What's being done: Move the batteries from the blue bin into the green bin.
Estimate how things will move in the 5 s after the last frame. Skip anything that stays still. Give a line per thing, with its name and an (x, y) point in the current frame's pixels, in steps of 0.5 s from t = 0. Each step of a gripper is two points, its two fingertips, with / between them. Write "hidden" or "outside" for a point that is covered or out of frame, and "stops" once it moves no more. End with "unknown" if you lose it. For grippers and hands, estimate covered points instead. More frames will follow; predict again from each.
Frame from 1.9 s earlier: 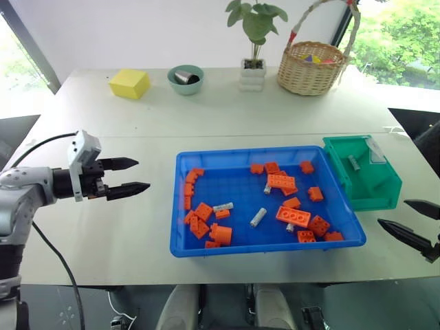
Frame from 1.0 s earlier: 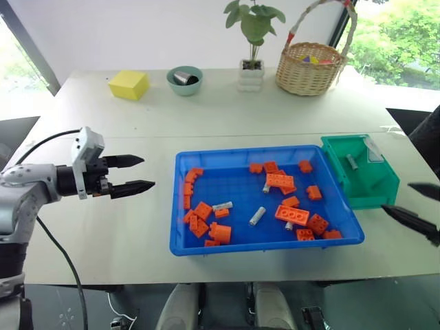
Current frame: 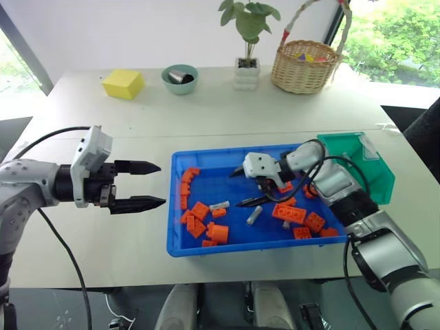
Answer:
grey battery: (222, 207) (221, 206) (229, 192) (286, 133) (342, 151) (360, 187) hidden hidden hidden (360, 187) (360, 187)
grey battery: (257, 217) (257, 217) (257, 217) (257, 217) (257, 217) (257, 217) (255, 216) (253, 215) (265, 208) (338, 173) (362, 171)
left gripper: (162, 169)/(166, 201) (162, 164)/(168, 196) (165, 159)/(171, 191) (174, 162)/(178, 194) (186, 157)/(190, 190) (187, 158)/(190, 191) (186, 160)/(190, 194) (185, 162)/(189, 196) (186, 163)/(190, 198) (190, 162)/(193, 196) (191, 161)/(195, 195)
right gripper: (230, 176)/(235, 206) (219, 184)/(226, 209) (229, 184)/(230, 197) (288, 129)/(286, 138) (346, 151)/(341, 157) (375, 172)/(354, 177) (327, 186)/(315, 193) (278, 200)/(275, 209) (263, 203)/(264, 212) (338, 172)/(335, 178) (357, 162)/(346, 173)

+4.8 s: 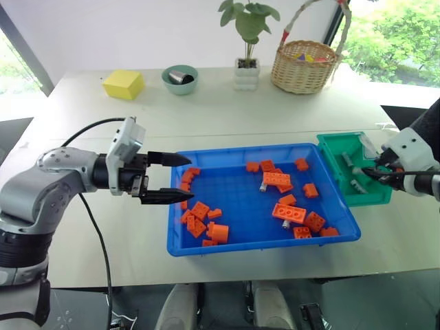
grey battery: (362, 171) hidden hidden hidden hidden (351, 171) hidden (351, 171) (351, 171) hidden (351, 171)
grey battery: (265, 184) (265, 184) (265, 184) (265, 184) (265, 184) (264, 182) (263, 180) (263, 180) (263, 175) (289, 151) (346, 150)
long orange brick: (276, 179) (276, 179) (276, 179) (276, 177) (254, 175) (222, 178) stops
long orange brick: (285, 183) (285, 183) (285, 183) (287, 185) (291, 189) (290, 187) (289, 184) (289, 184) hidden (296, 177) (295, 175)
left gripper: (191, 162)/(195, 195) (191, 161)/(195, 195) (192, 160)/(196, 194) (190, 158)/(196, 192) (191, 156)/(196, 190) (192, 156)/(197, 189) (195, 156)/(200, 189) (200, 154)/(205, 187) (200, 154)/(205, 187) (202, 153)/(206, 186) (202, 151)/(206, 184)
right gripper: (373, 161)/(361, 169) (332, 163)/(324, 179) (291, 165)/(288, 188) (274, 167)/(272, 188) (254, 165)/(249, 183) (233, 164)/(228, 178) (250, 168)/(243, 169) (259, 177)/(251, 178) (266, 175)/(259, 176) (292, 153)/(285, 156) (349, 149)/(341, 152)

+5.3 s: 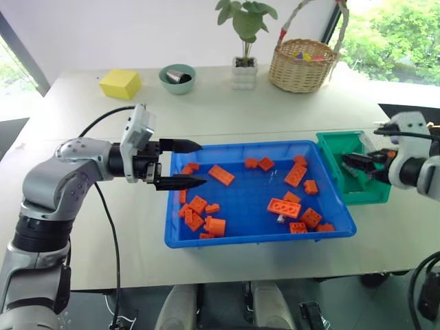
grey battery: (283, 214) (286, 216) (287, 216) (290, 218) (290, 219) (290, 219) (290, 219) (283, 216) (286, 166) (350, 157) (362, 185)
long orange brick: (284, 208) (287, 210) (288, 210) (289, 210) (276, 204) (257, 195) (254, 193) stops
right gripper: (351, 154)/(342, 157) (291, 181)/(278, 208) (288, 196)/(276, 220) (290, 203)/(281, 218) (286, 193)/(280, 210) (281, 178)/(279, 199) (280, 201)/(294, 223) (282, 208)/(288, 219) (290, 164)/(288, 172) (356, 158)/(350, 163) (387, 153)/(364, 168)

